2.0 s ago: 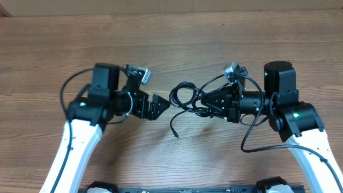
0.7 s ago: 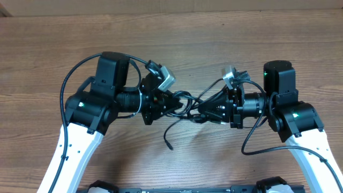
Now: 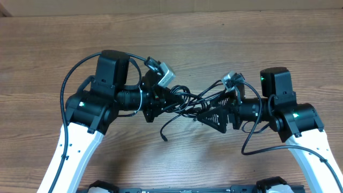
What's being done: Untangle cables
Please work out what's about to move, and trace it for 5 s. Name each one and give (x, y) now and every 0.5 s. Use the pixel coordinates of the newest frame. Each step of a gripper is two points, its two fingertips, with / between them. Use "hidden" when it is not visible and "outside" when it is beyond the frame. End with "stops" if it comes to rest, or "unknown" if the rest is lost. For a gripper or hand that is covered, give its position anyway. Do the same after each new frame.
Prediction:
tangled black cables: (189, 103) (199, 96) (204, 106) (189, 92) (192, 90) (190, 87) (184, 84) (175, 84) (165, 85) (155, 86) (155, 88)
robot's left gripper: (182, 100)/(182, 100) (195, 105)/(195, 105) (197, 108)/(197, 108) (183, 90)/(183, 90) (181, 82)/(181, 82) (188, 81)/(188, 81) (168, 72)/(168, 72) (165, 71)/(165, 71) (117, 61)/(117, 61) (106, 63)/(106, 63) (68, 78)/(69, 78)
robot's right gripper: (199, 118)/(210, 104) (201, 104)/(219, 100) (223, 109)/(249, 112) (211, 105)/(234, 107) (196, 97)/(213, 94) (200, 105)/(221, 108) (209, 109)/(233, 111) (221, 120)/(247, 122) (220, 119)/(247, 120) (219, 117)/(245, 118) (228, 111)/(254, 114)

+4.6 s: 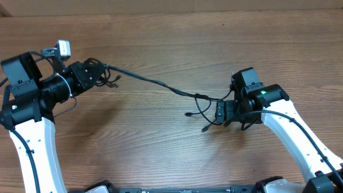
tangled black cables: (153, 86) (155, 89) (157, 92) (171, 102) (188, 116) (191, 121) (192, 121) (193, 122) (195, 123) (196, 123) (197, 121)
robot's left gripper: (102, 67)/(102, 67) (60, 81)/(60, 81) (82, 78)/(82, 78) (137, 96)/(137, 96) (166, 117)/(166, 117) (170, 120)/(170, 120) (171, 120)/(171, 121) (173, 121)/(173, 121) (176, 115)/(176, 125) (169, 105)/(173, 135) (153, 104)/(163, 135)
robot's right gripper: (219, 117)/(245, 118) (230, 109)/(257, 113) (216, 102)/(239, 104) (196, 97)/(206, 92) (195, 100)/(194, 89) (178, 123)/(172, 106) (177, 120)/(172, 108) (175, 115)/(172, 107) (174, 111)/(174, 110) (178, 105)/(178, 105) (184, 102)/(184, 102)

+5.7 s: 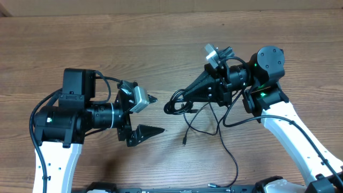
tangled black cables: (199, 118) (198, 122) (198, 125) (198, 125) (197, 120) (195, 110) (193, 107) stops
robot's left gripper: (156, 101)/(163, 129) (161, 107)/(163, 121) (165, 115)/(165, 116) (165, 116)/(165, 116) (162, 114)/(162, 114) (150, 96)/(150, 96) (147, 93)/(147, 93) (163, 97)/(163, 97) stops
robot's right gripper: (183, 94)/(183, 94) (179, 99)/(179, 98) (177, 103)/(177, 102) (182, 111)/(173, 95) (191, 103)/(180, 84) (193, 73)/(191, 79) (167, 93)/(167, 88) (166, 88)/(167, 85) (167, 87)/(167, 86) (167, 88)/(167, 88) (168, 90)/(168, 90)

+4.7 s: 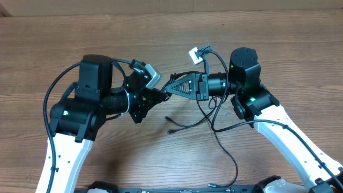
robot's left gripper: (165, 96)/(165, 96) (165, 95)/(165, 95) (162, 93)/(162, 93) (150, 98)/(150, 99) (158, 93)/(158, 93) (167, 95)/(167, 95) (172, 96)/(172, 96) (171, 95)/(171, 95) (165, 91)/(165, 91) (157, 90)/(157, 90) (144, 93)/(144, 93)
robot's right gripper: (168, 89)/(168, 89) (168, 91)/(168, 91) (172, 93)/(172, 93) (180, 89)/(180, 89) (180, 92)/(181, 91) (172, 95)/(174, 92) (173, 92)/(173, 91) (173, 91)/(173, 91) (173, 90)/(173, 90) (173, 94)/(173, 94) (174, 98)/(174, 98)

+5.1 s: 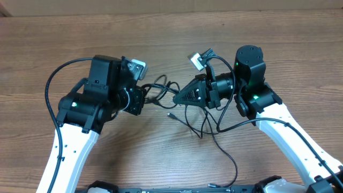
tangled black cables: (189, 110) (186, 108) (189, 103) (193, 105) (195, 105) (195, 105) (194, 106) (192, 108) (190, 109) (187, 105) (188, 103)
robot's left gripper: (141, 93)/(142, 93) (137, 92)/(137, 92) (151, 88)/(151, 88) (166, 91)/(167, 91) (172, 93)/(172, 94) (175, 92)/(175, 92) (175, 92)/(175, 92) (166, 91)/(166, 91) (147, 89)/(147, 89) (147, 89)/(147, 89) (158, 91)/(158, 91)
robot's right gripper: (175, 100)/(175, 100) (178, 107)/(174, 101) (180, 109)/(172, 99) (173, 94)/(174, 90) (176, 85)/(180, 83) (176, 84)/(180, 83) (178, 83)/(178, 83) (181, 90)/(181, 90) (193, 95)/(193, 95) (190, 93)/(200, 97) (190, 94)/(197, 97)

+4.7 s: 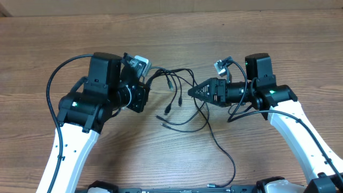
tangled black cables: (186, 103) (190, 103) (192, 106) (194, 108) (192, 103) (164, 90) (108, 81) (117, 104) (133, 100) stops
robot's left gripper: (148, 89)/(148, 89) (162, 93)/(162, 93) (170, 99)/(170, 99) (170, 101)/(170, 101) (175, 91)/(175, 91) (117, 47)/(117, 47) (47, 40)/(47, 40) (119, 62)/(125, 63) (130, 73)/(144, 73) (137, 87)/(153, 91) (140, 94)/(154, 98)
robot's right gripper: (190, 93)/(199, 97) (184, 96)/(190, 96) (183, 94)/(186, 93) (218, 98)/(226, 101) (231, 98)/(253, 110) stops

